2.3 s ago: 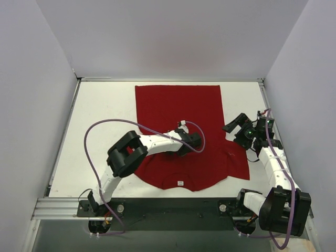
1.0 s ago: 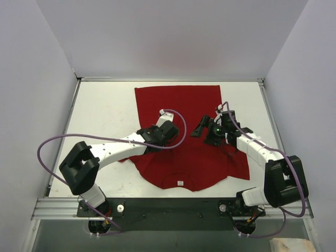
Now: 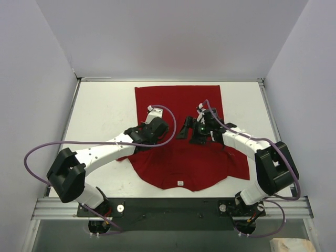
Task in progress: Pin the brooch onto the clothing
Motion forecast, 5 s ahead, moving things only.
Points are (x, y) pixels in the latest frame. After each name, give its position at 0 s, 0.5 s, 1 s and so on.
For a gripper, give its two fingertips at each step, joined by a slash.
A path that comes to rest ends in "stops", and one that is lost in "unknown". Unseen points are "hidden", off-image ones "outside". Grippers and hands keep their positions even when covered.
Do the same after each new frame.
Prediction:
robot's left gripper: (150, 137)/(150, 137) (151, 141)/(151, 141) (155, 146)/(155, 146) (157, 142)/(157, 142) (156, 139)/(156, 139) (154, 138)/(154, 138) (158, 137)/(158, 137) (161, 137)/(161, 137) (163, 134)/(163, 134) (161, 133)/(161, 133) (160, 137)/(160, 137)
robot's right gripper: (177, 139)/(188, 142) (175, 139)/(186, 142) (175, 139)/(186, 142) (175, 140)/(186, 143) (173, 141)/(183, 144) (166, 142)/(174, 144) (163, 144)/(170, 145) (163, 144)/(169, 145) (163, 144)/(168, 145) (165, 142)/(170, 143) (174, 143)/(182, 139)

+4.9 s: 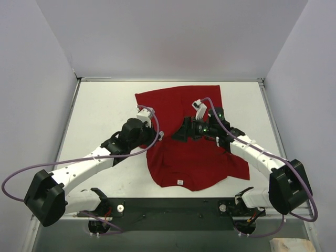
round silver brooch: (160, 136) (165, 141) (167, 143) (170, 145) (170, 146) (170, 146) (170, 146) (170, 146) (168, 146) (166, 145) (164, 144)
robot's left gripper: (160, 136)/(160, 136) (164, 141)/(164, 141) (168, 147)/(168, 147) (168, 146)/(168, 146) (168, 145)/(168, 145) (168, 145)/(168, 145) (168, 145)/(168, 145) (168, 145)/(168, 145) (167, 145)/(167, 145) (164, 144)/(164, 144) (162, 144)/(162, 144)
robot's right gripper: (173, 138)/(182, 135) (174, 147)/(180, 140) (173, 150)/(177, 140) (172, 152)/(173, 143) (172, 153)/(172, 147) (172, 151)/(172, 148) (171, 150)/(171, 149) (170, 150)/(170, 150) (169, 150)/(169, 149) (167, 148)/(167, 148) (165, 147)/(166, 146)

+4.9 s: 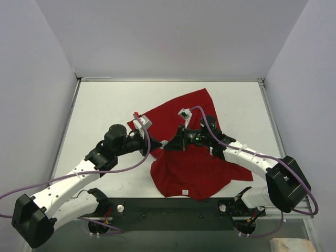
robot's right gripper: (165, 147)/(166, 147) (165, 146)/(165, 145) (165, 146)/(165, 145) (166, 143)/(166, 142) (166, 143)/(168, 139) (163, 152)/(166, 144) (163, 152)/(163, 149) (163, 151)/(163, 150) (162, 151)/(163, 150) (161, 149)/(161, 149) (160, 149)/(161, 148)

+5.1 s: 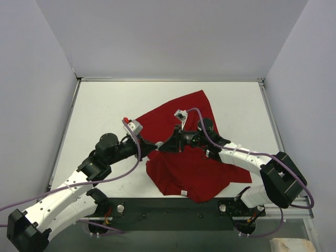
round silver brooch: (159, 145) (159, 145) (158, 145) (159, 146) (167, 154) (168, 156) stops
robot's left gripper: (157, 146)/(157, 146) (157, 145)/(157, 145) (156, 145)/(156, 145) (156, 145)/(156, 145) (167, 156)/(167, 156) (164, 137)/(178, 150) (140, 109)/(155, 109) (125, 128)/(138, 119) (123, 132)/(135, 124) (131, 125)/(136, 122) (137, 118)/(138, 118)
robot's right gripper: (160, 149)/(161, 148) (164, 148)/(167, 142) (166, 146)/(170, 138) (167, 146)/(173, 138) (178, 134)/(189, 129) (183, 119)/(195, 117) (186, 95)/(199, 100) (197, 89)/(209, 98) (200, 90)/(210, 98) (198, 91)/(202, 95) (198, 96)/(198, 96)

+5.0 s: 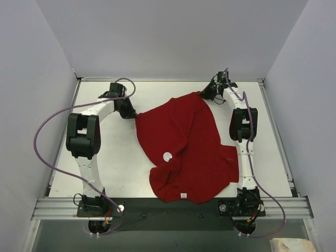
red T-shirt: (188, 148) (179, 134) (171, 81) (157, 92) (160, 130) (164, 140) (166, 134) stops
round silver brooch: (167, 157) (141, 159) (135, 111) (118, 121) (118, 166) (127, 162) (134, 147) stops
robot's left gripper: (137, 117)/(138, 117) (133, 82)/(134, 82) (111, 41)/(112, 40) (70, 51)/(72, 51) (75, 55)/(76, 56) (119, 63)/(120, 63) (132, 80)/(133, 80) (124, 78)/(135, 72) (117, 84)/(131, 78) (109, 123)/(125, 116) (113, 143)/(127, 140)
robot's right gripper: (198, 96)/(198, 96) (204, 74)/(204, 74) (221, 37)/(221, 37) (241, 63)/(241, 63) (245, 74)/(245, 74) (218, 75)/(218, 75) (202, 80)/(202, 80) (204, 74)/(212, 82) (205, 79)/(217, 87) (206, 128)/(220, 136) (213, 144)/(227, 153)

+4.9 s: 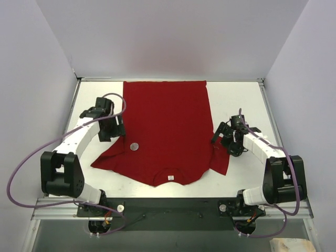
robot's left gripper: (110, 141)/(125, 137) (116, 148)/(124, 147) (118, 149)/(123, 149) (122, 149)/(122, 149) (111, 140)/(111, 140) (91, 131)/(104, 133) (100, 128)/(117, 129) (121, 147)/(137, 145) (122, 158)/(137, 156) (121, 157)/(136, 155) (121, 133)/(137, 132)
robot's right gripper: (212, 144)/(227, 153) (213, 145)/(228, 155) (213, 145)/(228, 154) (214, 145)/(228, 154) (214, 145)/(228, 154) (215, 145)/(229, 154) (216, 146)/(231, 154) (225, 152)/(227, 153) (233, 149)/(234, 149) (229, 141)/(237, 143) (226, 123)/(245, 129)

